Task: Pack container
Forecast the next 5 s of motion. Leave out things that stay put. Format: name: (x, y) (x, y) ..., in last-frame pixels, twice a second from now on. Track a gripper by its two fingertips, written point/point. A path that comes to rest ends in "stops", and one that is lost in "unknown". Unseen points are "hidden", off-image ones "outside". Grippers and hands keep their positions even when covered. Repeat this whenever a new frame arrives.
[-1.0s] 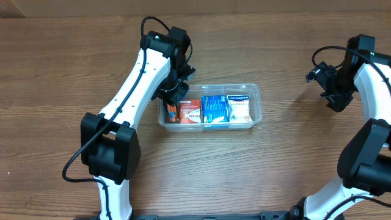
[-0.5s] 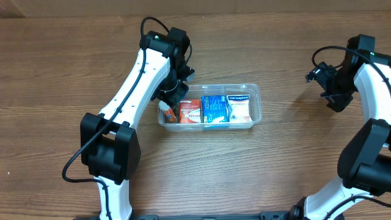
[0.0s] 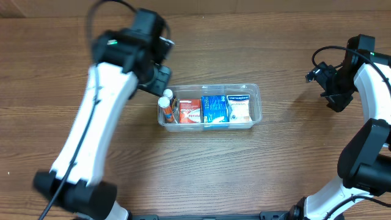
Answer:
robot's left gripper: (145, 81)/(164, 88) (63, 111)/(113, 108) (94, 148)/(134, 148) (117, 127)/(151, 133) (120, 145)/(152, 153) (129, 150)/(158, 158) stops
robot's right gripper: (310, 82)/(331, 104) (310, 82)/(331, 104) (310, 82)/(331, 104) (310, 82)/(331, 104) (310, 82)/(331, 104) (310, 82)/(331, 104) (310, 82)/(331, 104) (307, 64)/(332, 86) (312, 92)/(354, 99) (287, 136)/(322, 139) (285, 139)/(318, 141)

